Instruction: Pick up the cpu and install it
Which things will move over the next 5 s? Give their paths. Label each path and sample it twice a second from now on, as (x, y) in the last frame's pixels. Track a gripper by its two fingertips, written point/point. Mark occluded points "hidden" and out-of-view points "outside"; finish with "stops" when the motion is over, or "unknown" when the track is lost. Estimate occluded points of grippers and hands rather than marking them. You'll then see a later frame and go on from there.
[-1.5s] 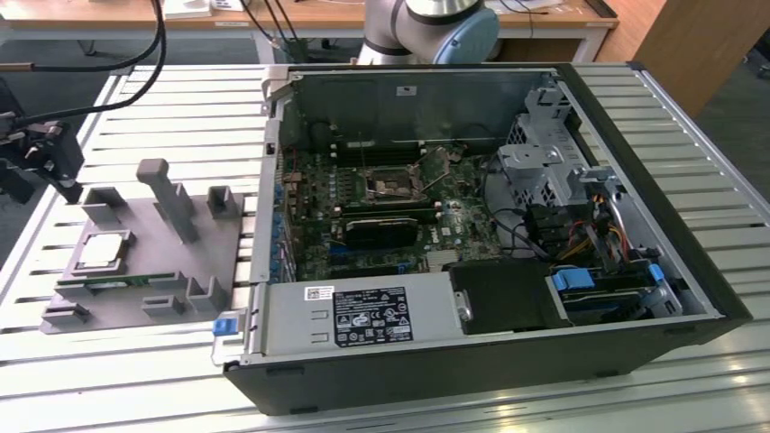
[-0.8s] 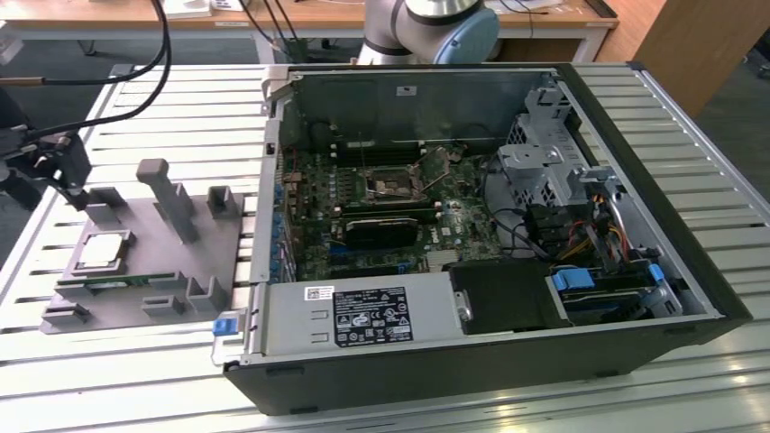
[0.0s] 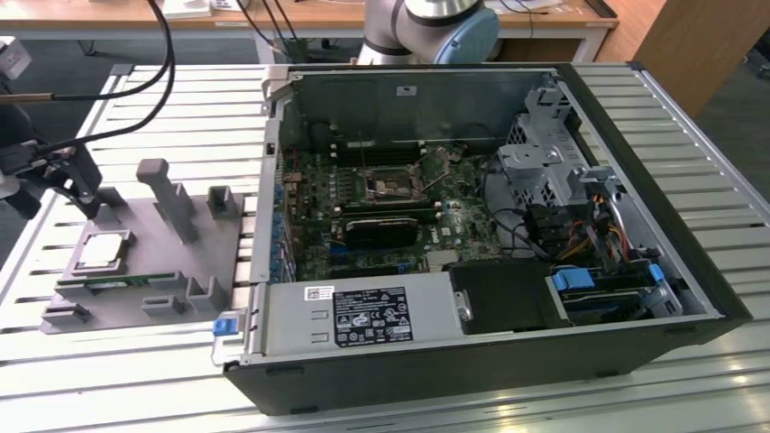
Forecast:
gripper: (90, 222)/(40, 222) (95, 224)/(40, 225) (97, 227)/(43, 228) (100, 230)/(47, 230) (102, 232)/(49, 232) (103, 233)/(50, 234) (105, 235)/(52, 236) (106, 237)/(54, 238) stops

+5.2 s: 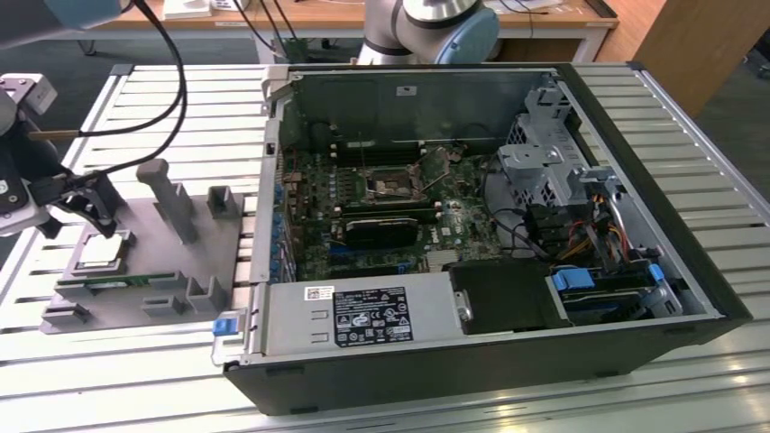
gripper: (110, 241)/(58, 242) (110, 242)/(59, 243) (112, 243)/(61, 244) (113, 245)/(63, 245) (115, 247)/(65, 247) (119, 250)/(70, 251) (121, 253)/(73, 254) (123, 254)/(74, 256) (124, 257)/(75, 259) stops

